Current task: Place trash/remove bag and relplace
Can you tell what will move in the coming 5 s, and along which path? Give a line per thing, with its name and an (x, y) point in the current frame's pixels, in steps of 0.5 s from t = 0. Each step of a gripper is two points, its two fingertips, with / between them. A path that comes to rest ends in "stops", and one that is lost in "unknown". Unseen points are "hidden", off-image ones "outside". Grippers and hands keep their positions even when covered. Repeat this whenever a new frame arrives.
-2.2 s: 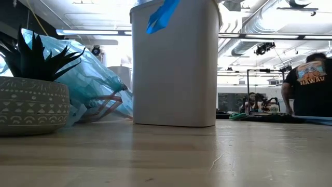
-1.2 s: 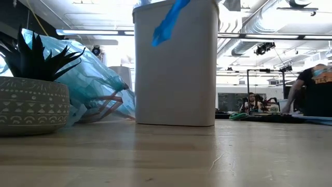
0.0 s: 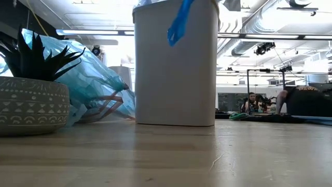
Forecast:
white bag with blue drawstring: (177, 11) (177, 11) (175, 8) (175, 8) (182, 9) (187, 9) (190, 12) (193, 16) (195, 20) (192, 25) (188, 28)
robot's left gripper: outside outside/(186, 1) outside outside (196, 2)/(196, 2) (195, 3)/(195, 3) (192, 7)/(192, 7) (191, 10)/(191, 10) (192, 13)/(192, 13) (176, 29)/(176, 29) (169, 38)/(169, 38)
robot's right gripper: outside outside outside outside outside (202, 29)/(202, 29) (211, 39)/(211, 39) (210, 47)/(210, 47) (214, 57)/(214, 57) (206, 71)/(206, 71) (204, 80)/(205, 80)

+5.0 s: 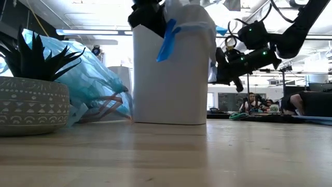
white plastic trash bin: (171, 64) (171, 64) (171, 64) (171, 64) (171, 64) (171, 64) (178, 63) (190, 62) (191, 59) (189, 57) (180, 54)
white bag with blue drawstring: (188, 28) (190, 25) (190, 25) (190, 25) (190, 25) (190, 25) (191, 25) (202, 21) (204, 17) (203, 16) (197, 14)
robot's left gripper: (169, 38)/(169, 38) (169, 37)/(169, 37) (168, 38)/(168, 38) (169, 37)/(169, 37) (169, 37)/(169, 37) (169, 36)/(169, 36) (166, 35)/(166, 35) (160, 11)/(160, 11) outside outside outside
robot's right gripper: (204, 80)/(205, 80) (206, 62)/(210, 68) (218, 55)/(225, 63) outside/(229, 7) outside (187, 7)/(187, 13) (200, 23)/(200, 23) (215, 17)/(215, 17) (219, 10)/(219, 10) (219, 9)/(219, 9) (211, 5)/(211, 5)

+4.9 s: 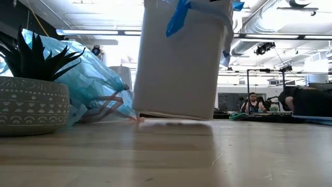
white plastic trash bin: (181, 54) (177, 56) (173, 58) (174, 59) (176, 58) (177, 58) (179, 57) (179, 57) (181, 57) (185, 57) (188, 58)
white bag with blue drawstring: (198, 14) (194, 15) (189, 15) (188, 14) (181, 15) (183, 18) (185, 17) (184, 16) (183, 14) (185, 13) (186, 12)
robot's left gripper: outside outside (189, 7)/(190, 8) outside (129, 21)/(129, 21) (139, 37)/(139, 37) (138, 37)/(141, 34) (130, 22)/(136, 13) (122, 12)/(128, 8) (135, 27)/(141, 23) (137, 28)/(143, 24)
robot's right gripper: (213, 6)/(213, 6) (205, 11)/(205, 11) (204, 11)/(204, 11) (205, 14)/(205, 14) (208, 16)/(208, 16) (214, 12)/(214, 12) (218, 12)/(218, 12) (218, 11)/(218, 11) (222, 11)/(222, 11) (219, 6)/(217, 8) outside

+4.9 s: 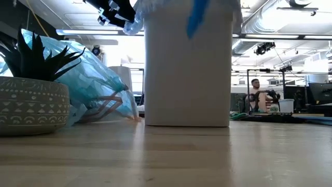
white plastic trash bin: (188, 58) (188, 58) (188, 58) (188, 58) (188, 58) (188, 58) (188, 58) (190, 58) (196, 58) (202, 57) (209, 57)
white bag with blue drawstring: (186, 11) (186, 14) (186, 14) (186, 14) (188, 14) (189, 14) (190, 15) (192, 16) (195, 16) (202, 15) (209, 17)
robot's left gripper: (137, 28)/(143, 24) (137, 28)/(143, 24) (137, 28)/(143, 24) (138, 28)/(143, 23) (138, 28)/(143, 24) (137, 29)/(143, 25) (136, 31)/(142, 27) (139, 57)/(145, 55) (146, 58)/(151, 54) (149, 51)/(154, 46) (149, 51)/(154, 45)
robot's right gripper: outside outside outside (192, 14)/(191, 12) (186, 6)/(186, 6) (188, 25)/(188, 25) (181, 43)/(181, 43) (178, 49)/(178, 49) (183, 62)/(183, 62) (184, 66)/(184, 66) (194, 71)/(194, 71)

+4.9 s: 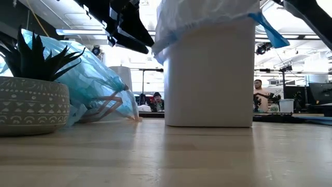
robot's right gripper: (195, 74)/(195, 74) (196, 54)/(197, 56) (208, 48)/(213, 50) (232, 5)/(238, 9) (257, 16)/(264, 20) (243, 15)/(249, 24) (243, 18)/(247, 29) outside/(257, 5) (262, 13)/(266, 27) (257, 14)/(259, 21) (260, 37)/(260, 37)

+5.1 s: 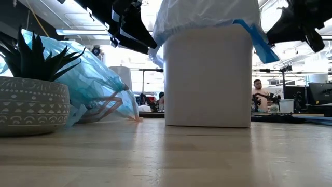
robot's left gripper: (151, 52)/(156, 47) (150, 53)/(155, 47) (141, 48)/(146, 41) (94, 63)/(99, 65) (73, 88)/(77, 88) (99, 39)/(97, 42) (108, 48)/(105, 49) (114, 55)/(112, 57) (117, 51)/(115, 53) stops
robot's right gripper: (260, 42)/(260, 42) (262, 49)/(264, 52) (263, 25)/(270, 42) outside/(281, 13) outside outside outside outside stops

